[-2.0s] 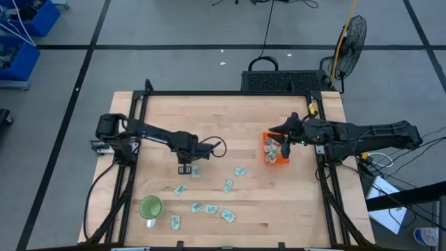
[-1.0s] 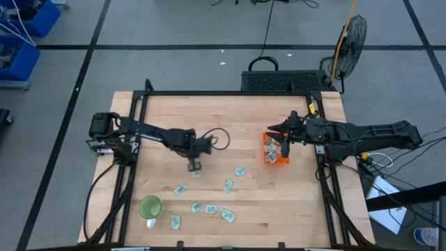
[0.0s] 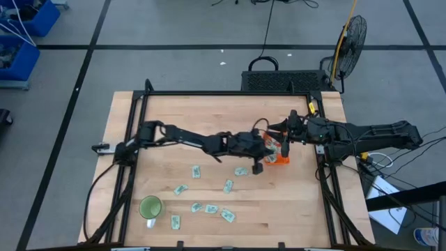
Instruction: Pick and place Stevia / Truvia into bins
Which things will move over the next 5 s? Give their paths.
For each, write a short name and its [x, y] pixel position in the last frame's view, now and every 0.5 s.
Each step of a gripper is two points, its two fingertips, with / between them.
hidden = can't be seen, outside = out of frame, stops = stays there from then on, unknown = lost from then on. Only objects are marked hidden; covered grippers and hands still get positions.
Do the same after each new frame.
robot's left gripper: [274, 153]/[274, 153] [273, 153]/[273, 153] [273, 155]/[273, 156] [271, 153]/[271, 157] [235, 138]/[235, 142] [193, 124]/[193, 129] [187, 123]/[187, 128] stops
robot's right gripper: [267, 130]/[268, 126] [266, 130]/[268, 126] [266, 130]/[268, 126] [266, 130]/[268, 126] [266, 130]/[268, 126] [260, 146]/[259, 141] [241, 168]/[240, 160] [237, 175]/[237, 167] [239, 175]/[239, 170] [245, 161]/[246, 160] [272, 145]/[272, 145]

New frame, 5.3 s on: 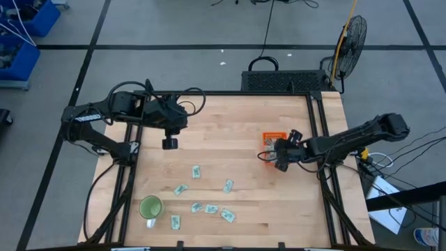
robot's left gripper: [187, 121]/[187, 126] [195, 126]/[195, 131] [215, 164]/[215, 168] [225, 178]/[225, 182] [228, 182]/[228, 186] [230, 180]/[230, 184] [231, 180]/[231, 184] [232, 179]/[232, 182] [231, 171]/[231, 174] [227, 186]/[227, 190] [229, 186]/[229, 190]
robot's right gripper: [276, 149]/[277, 147] [267, 149]/[269, 145] [259, 147]/[261, 142] [255, 145]/[256, 140] stops

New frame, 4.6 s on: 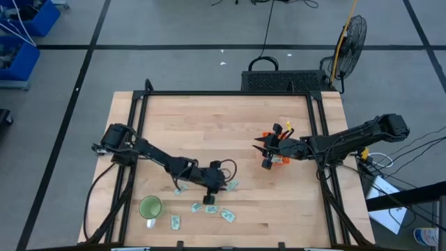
green sweetener packet: [231, 185] [231, 185] [231, 180] [231, 175] [232, 172] [233, 170] [235, 168] hidden hidden hidden hidden
robot's left gripper: [227, 186]/[227, 190] [229, 186]/[229, 190] [227, 182]/[227, 182] [228, 177]/[228, 178] [228, 173]/[228, 173] [230, 171]/[230, 171] [230, 170]/[230, 172] [224, 163]/[224, 171] [208, 152]/[210, 160] [199, 161]/[201, 168] [194, 170]/[195, 178]
robot's right gripper: [253, 144]/[255, 139] [252, 147]/[253, 142] [251, 151]/[252, 146] [238, 167]/[240, 161] [230, 167]/[232, 162] [231, 168]/[232, 166] [231, 167]/[231, 167] [236, 153]/[236, 153] [276, 143]/[276, 143] [275, 146]/[277, 143] [261, 141]/[264, 136]

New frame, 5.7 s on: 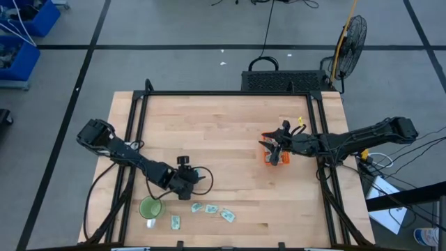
green sweetener packet: [197, 172] [200, 172] [212, 176] [221, 176] [224, 174] [224, 172] hidden hidden [273, 150] hidden hidden
robot's left gripper: [195, 173]/[195, 180] [196, 176]/[196, 177] [209, 180]/[209, 181] [219, 179]/[219, 179] [221, 177]/[221, 177] [222, 173]/[222, 174] [216, 165]/[216, 172] [201, 166]/[202, 172] [194, 169]/[195, 176] [181, 181]/[183, 187] [183, 180]/[184, 187]
robot's right gripper: [259, 140]/[262, 134] [254, 144]/[256, 137] [239, 166]/[239, 158] [226, 179]/[224, 171] [224, 178]/[222, 173] [223, 173]/[223, 172] [232, 153]/[232, 153] [274, 139]/[274, 139] [275, 143]/[277, 140] [261, 139]/[263, 135] [255, 141]/[256, 136]

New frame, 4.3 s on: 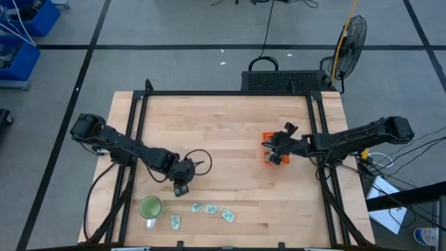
green sweetener packet: hidden hidden hidden [211, 155] [216, 150] [221, 144] [222, 143] [222, 142] [222, 142] hidden [270, 143]
robot's left gripper: [183, 177]/[185, 183] [182, 179]/[183, 186] [182, 180]/[183, 185] [201, 167]/[201, 167] [224, 141]/[224, 142] [224, 138]/[224, 139] [225, 140]/[225, 140] [224, 141]/[225, 142] [217, 142]/[219, 149] [212, 166]/[212, 173] [194, 197]/[192, 203]
robot's right gripper: [267, 142]/[269, 137] [256, 138]/[258, 133] [254, 141]/[255, 135] [244, 139]/[246, 135] [234, 144]/[235, 140] [223, 149]/[224, 145] [221, 144]/[222, 141] [221, 143]/[221, 143] [234, 133]/[234, 133] [274, 136]/[274, 136] [275, 141]/[276, 140]

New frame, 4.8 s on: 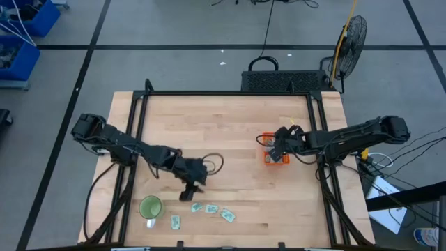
robot's left gripper: [206, 186]/[204, 193] [181, 211]/[179, 218] [179, 210]/[177, 218] [181, 209]/[179, 216] [182, 213]/[179, 220] [178, 213]/[176, 220] [181, 212]/[181, 212] [204, 166]/[204, 166] [228, 148]/[228, 148] [232, 150]/[232, 150] [232, 150]/[232, 150]
robot's right gripper: [275, 140]/[275, 140] [270, 141]/[273, 138] [256, 137]/[258, 133] [252, 134]/[254, 129] [251, 132]/[253, 127] [250, 132]/[253, 127] [250, 132]/[253, 127] [243, 138]/[244, 133] [233, 150]/[234, 146] [231, 152]/[232, 147] [231, 154]/[231, 153]

